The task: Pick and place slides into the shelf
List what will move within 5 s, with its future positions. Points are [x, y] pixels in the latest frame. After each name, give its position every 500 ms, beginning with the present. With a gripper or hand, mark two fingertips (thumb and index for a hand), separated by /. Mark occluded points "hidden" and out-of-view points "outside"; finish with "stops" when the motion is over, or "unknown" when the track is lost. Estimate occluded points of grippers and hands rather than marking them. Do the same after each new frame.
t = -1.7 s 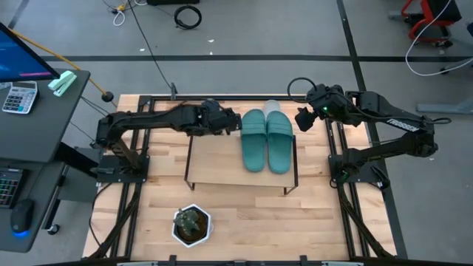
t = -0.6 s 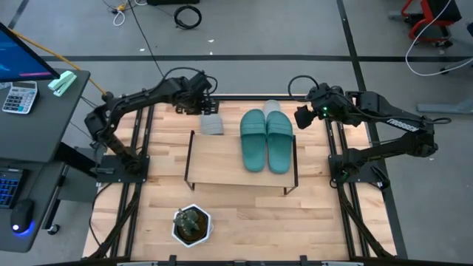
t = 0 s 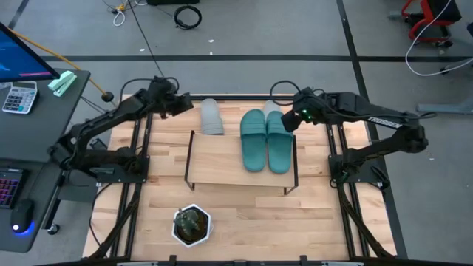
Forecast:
light gray slide sandal: [212, 123] [212, 123] [212, 123] [212, 123] [212, 123] [212, 123] [213, 121] [211, 107] [209, 87] [214, 87] [209, 96]
robot's left gripper: [190, 109]/[194, 107] [189, 115]/[194, 111] [194, 122]/[201, 117] [197, 123]/[204, 118] [200, 130]/[208, 126] [202, 127]/[205, 126] [204, 122]/[205, 122] [204, 113]/[204, 112] [199, 94]/[200, 94] [205, 94]/[205, 94] [197, 99]/[197, 99]

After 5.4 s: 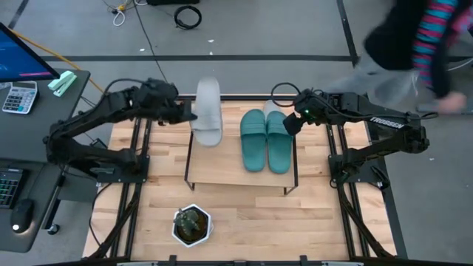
light gray slide sandal: [208, 112] [207, 143] [209, 156] [207, 162] [206, 165] [205, 164] [204, 160] [204, 154] [202, 158] [202, 163] [202, 168]
robot's left gripper: [195, 118]/[196, 118] [195, 146]/[196, 146] [196, 160]/[197, 160] [195, 167]/[196, 167] [193, 168]/[194, 169] [192, 168]/[193, 168] [196, 170]/[197, 170] [192, 159]/[193, 159] [191, 163]/[192, 163] [191, 167]/[192, 167] [191, 173]/[192, 173]

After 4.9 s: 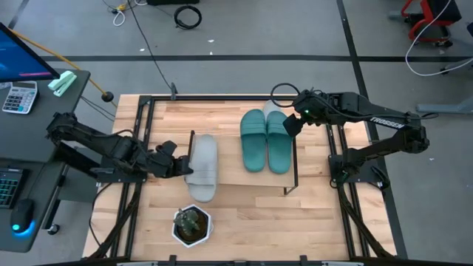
robot's left gripper: [191, 172]/[192, 172] [191, 176]/[192, 176] [189, 174]/[190, 174] [189, 173]/[191, 173] [188, 172]/[193, 172] [188, 172]/[195, 171] [189, 171]/[195, 170] [189, 170]/[197, 169] [190, 169]/[198, 168] [188, 170]/[197, 168] [179, 159]/[190, 159]

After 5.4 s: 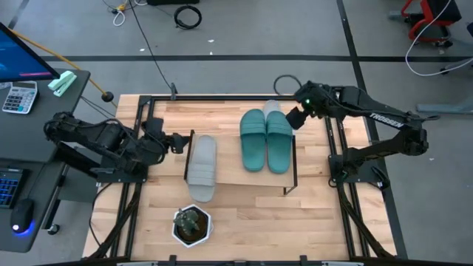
light gray slide sandal: [273, 125] [273, 125] [273, 125] [273, 125] [273, 125] [273, 125] [273, 125] [271, 125] [270, 116] [274, 88] [273, 63]
human hand: outside outside outside outside outside [305, 259]/[319, 251] [300, 260]/[313, 251] [296, 258]/[306, 250] [300, 253]/[308, 246] [314, 239]/[321, 233] [322, 228]/[329, 222]
robot's left gripper: [181, 137]/[191, 138] [185, 115]/[195, 116] [186, 99]/[195, 101] [186, 91]/[194, 91] [189, 80]/[195, 80] [189, 76]/[197, 75] [195, 77]/[202, 77] stops
robot's right gripper: [292, 111]/[304, 101] [291, 88]/[302, 83] [284, 96]/[294, 95] [279, 95]/[288, 96] [279, 96]/[288, 96] [277, 101]/[285, 101] [274, 106]/[283, 106] [270, 111]/[277, 112] [271, 106]/[272, 106] [281, 72]/[281, 72] [288, 44]/[288, 45]

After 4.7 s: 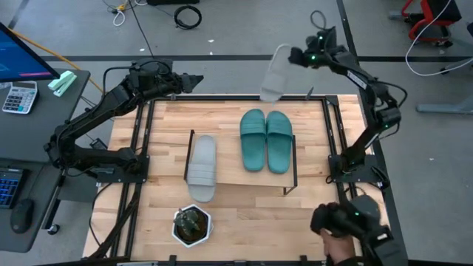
light gray slide sandal: [277, 74] [264, 70] [241, 88] [230, 112] [228, 127] [228, 143] [228, 155] [230, 163] [232, 171] [232, 175] [233, 175]
robot's left gripper: [196, 77]/[203, 77] [198, 80]/[205, 83] [193, 94]/[201, 98] [184, 106]/[189, 114] [179, 112]/[184, 122] stops
robot's right gripper: [289, 58]/[290, 58] [276, 51]/[276, 51] [252, 71]/[253, 71] [243, 96]/[244, 96] [235, 106]/[235, 106] [234, 120]/[235, 120] [235, 133]/[236, 133] [239, 140]/[240, 140] [236, 146]/[237, 146] stops

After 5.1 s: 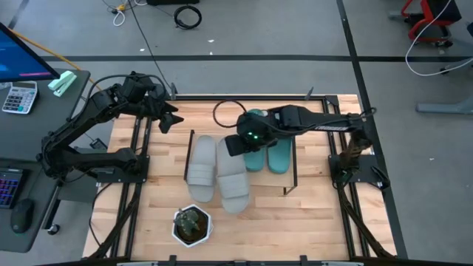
light gray slide sandal: [233, 174] [234, 167] [233, 164] [230, 166] [229, 166] [228, 168] [227, 171] stops
robot's right gripper: [238, 149]/[239, 149] [248, 144]/[249, 144] [242, 144]/[242, 144] [238, 144]/[238, 144] [237, 143]/[237, 143] [236, 146]/[236, 146] [234, 149]/[235, 149] [234, 147]/[236, 148] [234, 147]/[236, 147] [237, 143]/[242, 144] [247, 138]/[252, 138]

